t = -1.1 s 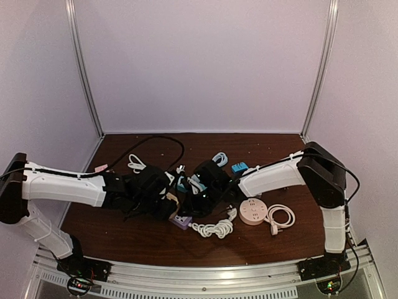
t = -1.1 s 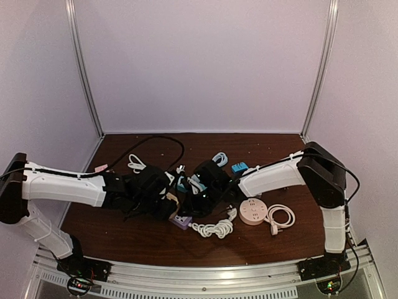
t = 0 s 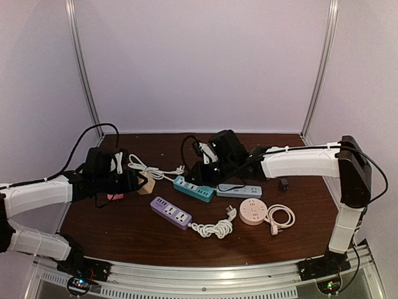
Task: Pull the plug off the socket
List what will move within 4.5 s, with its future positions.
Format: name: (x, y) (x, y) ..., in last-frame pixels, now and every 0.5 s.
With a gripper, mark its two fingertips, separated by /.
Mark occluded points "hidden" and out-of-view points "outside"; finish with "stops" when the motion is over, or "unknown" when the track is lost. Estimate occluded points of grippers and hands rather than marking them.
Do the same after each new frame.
beige cube plug adapter: (146, 183) (146, 186) (144, 188) (138, 188) stops
robot's left gripper: (136, 183)/(146, 181) (138, 190)/(146, 184) (134, 189)/(146, 183) (126, 185)/(142, 180) (136, 164)/(156, 165) (129, 145)/(150, 148) (126, 142)/(148, 146) (118, 141)/(141, 145) (97, 159)/(119, 160) (89, 168)/(110, 171)
robot's right gripper: (186, 180)/(189, 180) (212, 171)/(218, 171) (223, 167)/(235, 167) (229, 166)/(247, 166) (239, 157)/(260, 158) (256, 145)/(279, 148) (267, 137)/(290, 142) (290, 141)/(313, 145) (309, 162)/(329, 167) (303, 160)/(324, 162)

